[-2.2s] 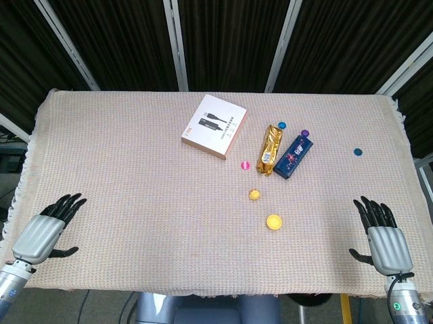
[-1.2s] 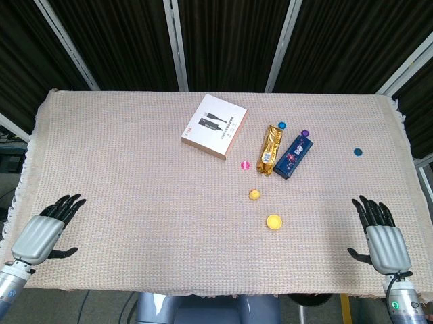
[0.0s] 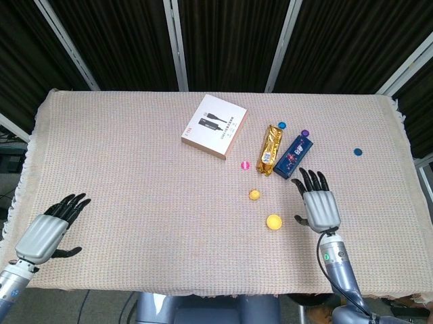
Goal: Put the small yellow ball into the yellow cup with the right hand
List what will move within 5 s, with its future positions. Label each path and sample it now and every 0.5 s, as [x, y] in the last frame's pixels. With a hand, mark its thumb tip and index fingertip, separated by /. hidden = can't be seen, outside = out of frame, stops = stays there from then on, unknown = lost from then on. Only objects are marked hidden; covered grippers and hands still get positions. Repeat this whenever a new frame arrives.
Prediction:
right hand: [295, 217]/[292, 180] [276, 208]/[275, 177] [263, 202]/[260, 176] [254, 203]/[251, 180] [247, 207]/[244, 185] [249, 204]/[246, 185] [253, 202]/[251, 189] [253, 200]/[251, 189] [255, 198]/[253, 187] [257, 197]/[255, 186] [259, 197]/[256, 186]

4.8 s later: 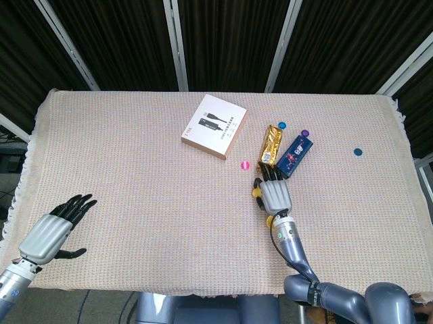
small yellow ball: [258, 192] [261, 191] [273, 198] [282, 207] [279, 212] [276, 217] [270, 221] stops
left hand: [86, 250]/[97, 201] [86, 250]/[96, 201] [84, 248]/[94, 199] [84, 247]/[94, 198] [83, 246]/[93, 198] [81, 244]/[89, 196] stops
right hand: [258, 197]/[255, 186] [261, 196]/[258, 185] [274, 203]/[270, 192] [283, 213]/[280, 201] [280, 218]/[277, 206] [276, 223]/[273, 211] [270, 226]/[268, 214] [273, 228]/[271, 216] [274, 232]/[271, 213] [283, 234]/[280, 203] [305, 231]/[302, 189]

